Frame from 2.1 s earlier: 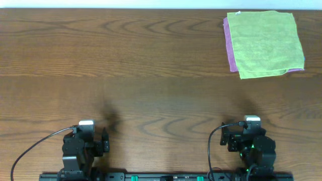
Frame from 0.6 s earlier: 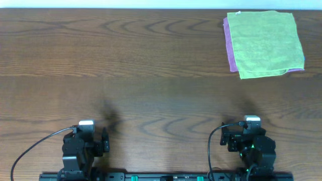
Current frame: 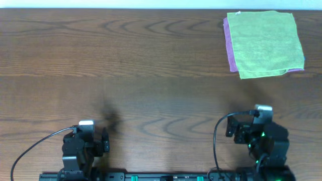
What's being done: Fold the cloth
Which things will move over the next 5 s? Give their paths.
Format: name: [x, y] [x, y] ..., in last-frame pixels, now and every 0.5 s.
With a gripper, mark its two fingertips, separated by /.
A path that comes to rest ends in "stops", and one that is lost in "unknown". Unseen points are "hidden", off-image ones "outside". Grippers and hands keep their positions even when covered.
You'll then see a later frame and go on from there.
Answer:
robot's right gripper: [229, 116]/[255, 117] [234, 96]/[262, 99] [236, 82]/[263, 88] [243, 66]/[269, 75] [248, 38]/[273, 46] [235, 47]/[254, 51] [226, 58]/[244, 59] [232, 58]/[250, 57] [236, 60]/[248, 59] [243, 59]/[244, 59] [252, 49]/[252, 49]

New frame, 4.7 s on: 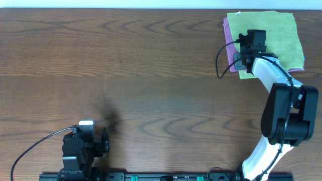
green cloth: [266, 42] [269, 41] [256, 41] [238, 51] [218, 62] [194, 75] [176, 84] [172, 85] stops
robot's left gripper: [79, 129]/[104, 129] [79, 129]/[104, 129] [79, 129]/[104, 129] [79, 129]/[104, 129] [79, 129]/[104, 129] [79, 129]/[104, 129] [79, 129]/[104, 129] [90, 124]/[114, 128] [98, 117]/[121, 123] [109, 108]/[129, 107] [116, 104]/[133, 95]
robot's right gripper: [245, 59]/[245, 59] [257, 43]/[257, 43] [234, 48]/[234, 48] [211, 57]/[211, 57] [185, 69]/[185, 69] [157, 80]/[157, 80] [129, 104]/[135, 97] [124, 103]/[135, 92] [158, 87]/[170, 82] [182, 102]/[196, 98] [198, 107]/[211, 107]

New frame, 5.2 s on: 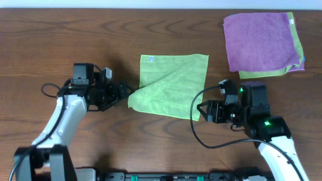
green cloth: [170, 86] [170, 86] [170, 86] [171, 86] [171, 86] [171, 86] [170, 87] [167, 92] [167, 96] [166, 90] [165, 82]
robot's left gripper: [118, 99]/[134, 91] [124, 101]/[137, 91] [135, 102]/[144, 95] [142, 101]/[142, 101] [144, 101]/[144, 101] [144, 101]/[144, 101] [144, 102]/[144, 101] [143, 116]/[143, 116] [140, 122]/[140, 122] [140, 108]/[141, 108] [139, 85]/[139, 85]
robot's right gripper: [198, 107]/[211, 107] [200, 106]/[212, 106] [201, 106]/[214, 107] [199, 108]/[211, 111] [197, 114]/[208, 118] [193, 114]/[203, 118] [193, 116]/[194, 116] [196, 119]/[196, 119] [199, 122]/[199, 122] [200, 107]/[200, 107] [200, 94]/[200, 94]

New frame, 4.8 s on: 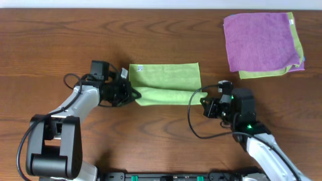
green cloth: [166, 84] [164, 79] [163, 75] stops
robot's left gripper: [140, 95]/[141, 95] [135, 75]/[135, 75] [135, 71]/[135, 71] [136, 64]/[136, 64] [133, 67]/[136, 64] [131, 67]/[134, 64] [129, 66]/[132, 63] [129, 72]/[135, 66] [132, 70]/[139, 64] [121, 68]/[127, 61] [125, 68]/[130, 61]
robot's right gripper: [201, 99]/[201, 99] [197, 80]/[197, 80] [196, 76]/[196, 76] [197, 75]/[197, 75] [198, 76]/[200, 76] [198, 78]/[202, 78] stops

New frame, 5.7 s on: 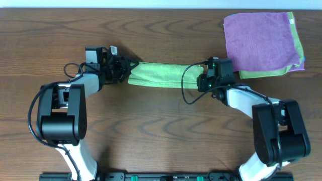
robot's left gripper: [133, 70]/[138, 63] [136, 63]/[140, 57] [134, 61]/[136, 54] [134, 66]/[136, 58] [134, 70]/[138, 63] [140, 66]/[143, 61] [136, 58]/[137, 52] [124, 56]/[124, 49] [142, 66]/[142, 65] [140, 81]/[140, 81] [139, 81]/[139, 80]
robot's right gripper: [198, 80]/[202, 80] [198, 80]/[202, 80] [198, 80]/[202, 80] [198, 80]/[202, 80] [198, 80]/[202, 80] [198, 80]/[202, 80] [198, 80]/[202, 80] [197, 80]/[203, 81] [193, 77]/[211, 80] [190, 76]/[207, 82] [187, 74]/[202, 79]

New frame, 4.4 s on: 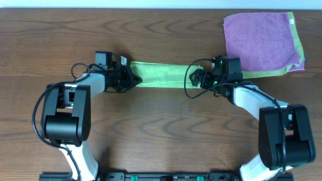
green cloth: [165, 75] [165, 74] [163, 74] [160, 73] [154, 71] [148, 71] [146, 72] [144, 71] [143, 71] [141, 70] [140, 70]
robot's left gripper: [141, 81]/[141, 81] [139, 80]/[139, 80] [139, 81]/[139, 80] [139, 81]/[139, 80] [139, 80]/[139, 80] [139, 80]/[139, 80] [134, 71]/[134, 70] [118, 68]/[118, 68] [117, 70]/[117, 70] [111, 69]/[111, 69] [109, 75]/[116, 68]
robot's right gripper: [190, 76]/[207, 82] [189, 75]/[205, 80] [186, 76]/[187, 77] [183, 66]/[183, 66] [166, 65]/[166, 65] [148, 64]/[148, 64] [143, 66]/[143, 66] [139, 68]/[139, 68] [131, 69]/[136, 68] [122, 73]/[134, 69] [127, 68]/[145, 64]

